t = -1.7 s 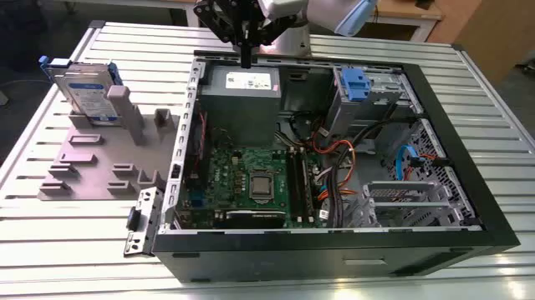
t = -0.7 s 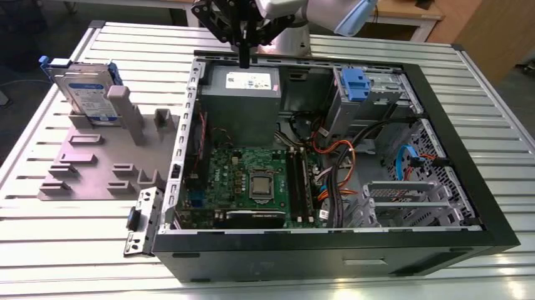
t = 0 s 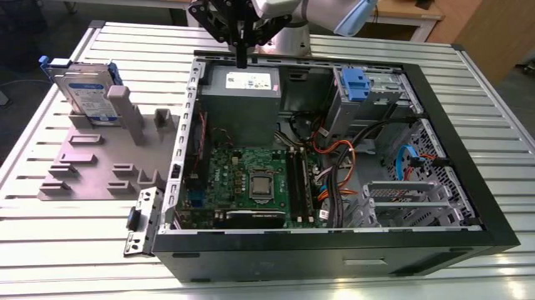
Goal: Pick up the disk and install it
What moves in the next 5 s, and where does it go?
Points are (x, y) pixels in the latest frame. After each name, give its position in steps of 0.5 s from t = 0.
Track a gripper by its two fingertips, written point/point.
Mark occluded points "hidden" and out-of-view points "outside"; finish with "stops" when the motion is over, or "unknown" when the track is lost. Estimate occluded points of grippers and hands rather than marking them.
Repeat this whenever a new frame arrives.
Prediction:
black robot gripper: (239, 67)/(244, 67) (238, 67)/(243, 67) (237, 67)/(242, 67) (236, 67)/(241, 67) (235, 67)/(240, 67) (233, 67)/(238, 67) (232, 67)/(237, 67) (228, 67)/(234, 67) stops

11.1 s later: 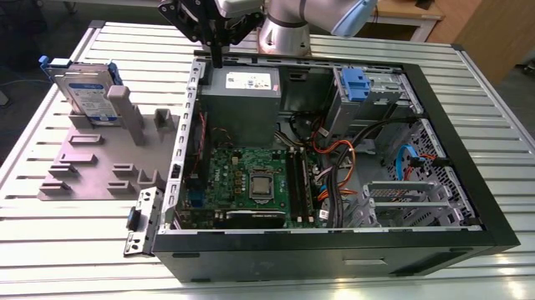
black robot gripper: (215, 67)/(220, 67) (212, 67)/(217, 67) (209, 67)/(214, 67) (206, 67)/(211, 67) (205, 67)/(210, 67) (203, 67)/(208, 67) (201, 67)/(206, 67) (200, 67)/(205, 67) (199, 67)/(204, 67) stops

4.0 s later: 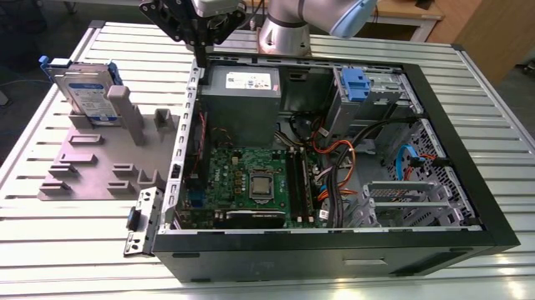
black robot gripper: (199, 67)/(204, 67) (197, 67)/(202, 67) (195, 67)/(200, 67) (193, 67)/(198, 67) (191, 67)/(196, 67) (190, 67)/(195, 67) (188, 67)/(193, 67) (187, 67)/(192, 67) stops

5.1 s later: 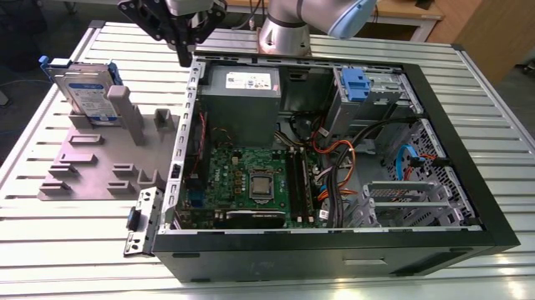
black robot gripper: (182, 67)/(187, 67) (182, 67)/(187, 67) (180, 67)/(185, 67) (179, 67)/(184, 67) (176, 66)/(181, 66) (173, 66)/(178, 66) (171, 66)/(176, 66) (168, 66)/(173, 66) (166, 66)/(171, 66) (163, 66)/(168, 66) (160, 66)/(165, 66)

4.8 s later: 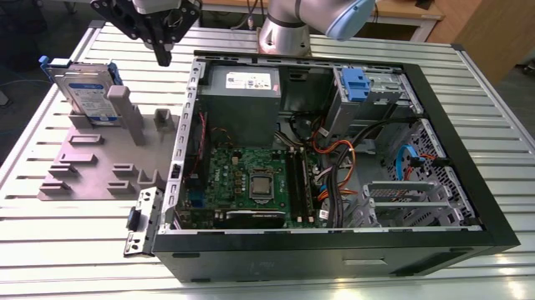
black robot gripper: (161, 66)/(166, 66) (158, 66)/(163, 66) (157, 66)/(162, 66) (155, 66)/(160, 66) (155, 66)/(160, 66) (154, 66)/(159, 66) (150, 66)/(155, 66) (148, 65)/(153, 65) stops

